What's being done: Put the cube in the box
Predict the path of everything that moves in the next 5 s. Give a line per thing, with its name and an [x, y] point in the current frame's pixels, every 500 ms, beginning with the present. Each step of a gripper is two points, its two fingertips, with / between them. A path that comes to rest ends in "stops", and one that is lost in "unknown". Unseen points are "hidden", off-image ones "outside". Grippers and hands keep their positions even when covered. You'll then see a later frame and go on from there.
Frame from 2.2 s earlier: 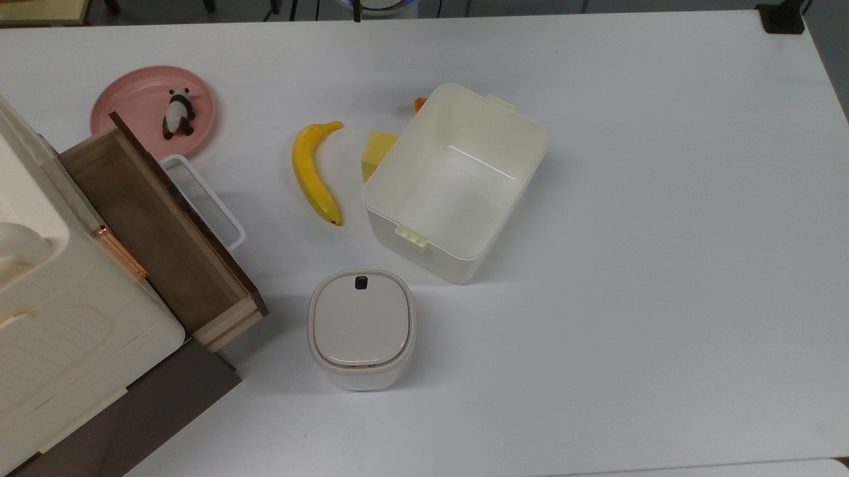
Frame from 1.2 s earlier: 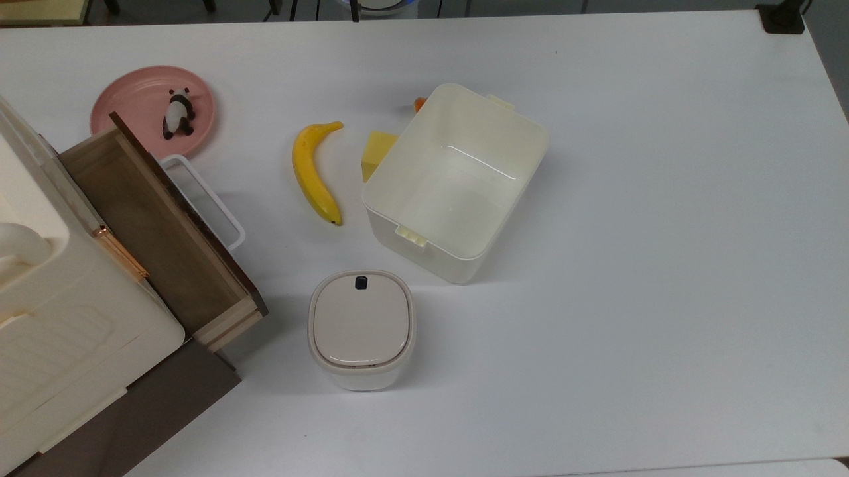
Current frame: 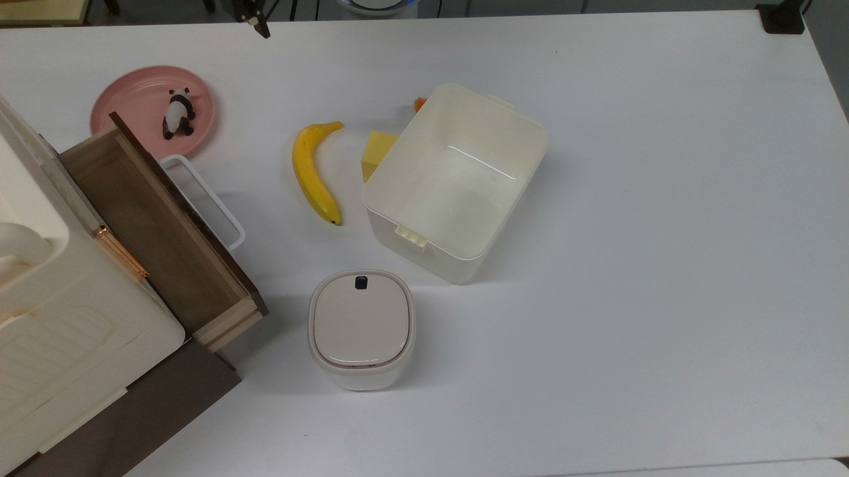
yellow cube: [382, 158] [382, 158] [382, 158] [382, 158] [382, 158] [382, 158] [382, 158] [382, 158] [381, 158] [376, 155] [359, 127]
gripper: [267, 33]/outside [297, 72]/[337, 30] [351, 114]/[377, 71] [363, 132]/[386, 88] [368, 154]/[388, 110] [371, 161]/[390, 116] [371, 171]/[387, 127] [368, 176]/[381, 133] [369, 171]/[377, 145] [365, 170]/[373, 145] [328, 121]/[341, 96]

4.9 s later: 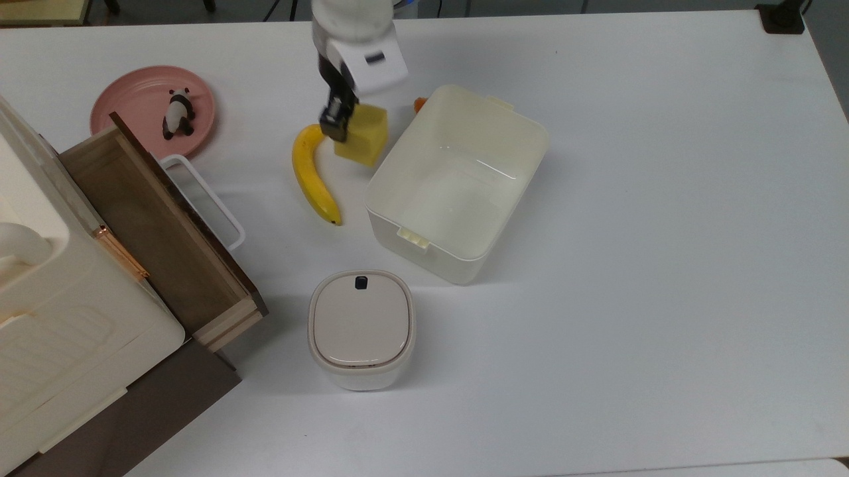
yellow cube: [361, 135] [353, 103] [422, 129] [443, 182] [416, 205] [411, 217] stops
gripper: [340, 139]/[351, 115] [324, 101]/[338, 77] [400, 128]/[411, 105] [425, 144]/[443, 110] [424, 144]/[445, 105] [383, 101]/[420, 65] [347, 40]/[412, 30] [290, 21]/[361, 25] [279, 30]/[352, 35] [278, 35]/[351, 39] [282, 37]/[355, 42]

